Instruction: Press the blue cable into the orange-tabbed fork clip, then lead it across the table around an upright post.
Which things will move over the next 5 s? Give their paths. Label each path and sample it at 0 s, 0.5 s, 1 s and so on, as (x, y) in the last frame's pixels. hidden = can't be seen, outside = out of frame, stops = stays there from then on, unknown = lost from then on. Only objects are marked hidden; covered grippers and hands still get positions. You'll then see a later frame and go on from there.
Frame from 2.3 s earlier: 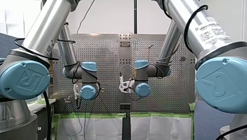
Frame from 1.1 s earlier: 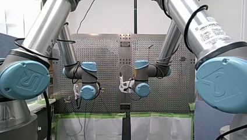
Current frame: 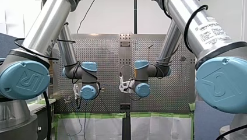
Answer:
blue cable: (92, 106) (92, 106) (92, 106) (92, 106) (91, 108) (91, 108) (91, 108) (90, 108) (88, 107) (87, 107) (86, 109)
robot's left gripper: (97, 85) (97, 85) (97, 85) (97, 85) (96, 88) (96, 88) (96, 88) (95, 88) (91, 83) (89, 85) (85, 87)
robot's right gripper: (132, 82) (132, 82) (132, 82) (132, 82) (132, 87) (133, 90) (133, 90) (131, 90) (125, 77) (126, 84) (125, 92)

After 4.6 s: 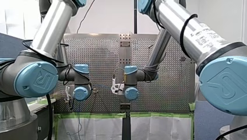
blue cable: (87, 107) (86, 109) (86, 110) stops
robot's left gripper: (89, 86) (84, 88) (86, 90) (87, 95) (86, 107) (87, 107) (87, 101) (86, 99) (87, 97) stops
robot's right gripper: (125, 85) (125, 94) (127, 96) (126, 93) (130, 96) (127, 95) (128, 95) (128, 99) (128, 99) (128, 99) (131, 100)

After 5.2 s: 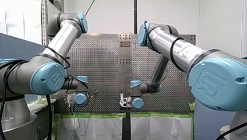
robot's left gripper: (87, 95) (87, 94) (87, 94) (88, 97) (86, 96) (86, 94) (86, 93) (86, 95) (85, 101) (88, 96) (89, 98)
robot's right gripper: (131, 100) (132, 100) (132, 100) (132, 100) (133, 99) (136, 97) (139, 97) stops

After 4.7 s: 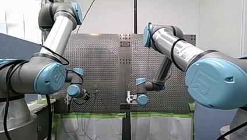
robot's left gripper: (88, 96) (90, 98) (92, 96) (92, 96) (92, 96) (92, 96) (92, 96) (98, 92) (101, 90) stops

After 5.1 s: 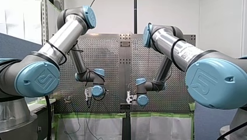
blue cable: (93, 111) (93, 111) (93, 111) (93, 111) (93, 111) (93, 111) (93, 111) (93, 111) (94, 111) (95, 108) (95, 103)
robot's left gripper: (103, 91) (102, 96) (103, 95) (103, 94) (103, 94) (102, 93) (102, 93) (102, 93) (103, 91) (107, 81) (110, 74)
robot's right gripper: (138, 98) (138, 98) (139, 99) (138, 99) (139, 99) (139, 99) (139, 99) (139, 99) (139, 99) (138, 91) (138, 81)

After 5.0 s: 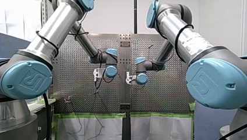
blue cable: (95, 103) (95, 99) (96, 95) (97, 92) (97, 89) (98, 87) (98, 84) (99, 81) (100, 80) (101, 79) (102, 79)
robot's left gripper: (110, 74) (111, 66) (110, 60) (111, 56) (112, 51) (113, 47) (116, 42) (118, 38) (119, 35) (121, 36) (126, 38)
robot's right gripper: (138, 81) (137, 70) (137, 60) (137, 52) (138, 45) (141, 40) (144, 33) (149, 32) (154, 30) (159, 31) (165, 31)

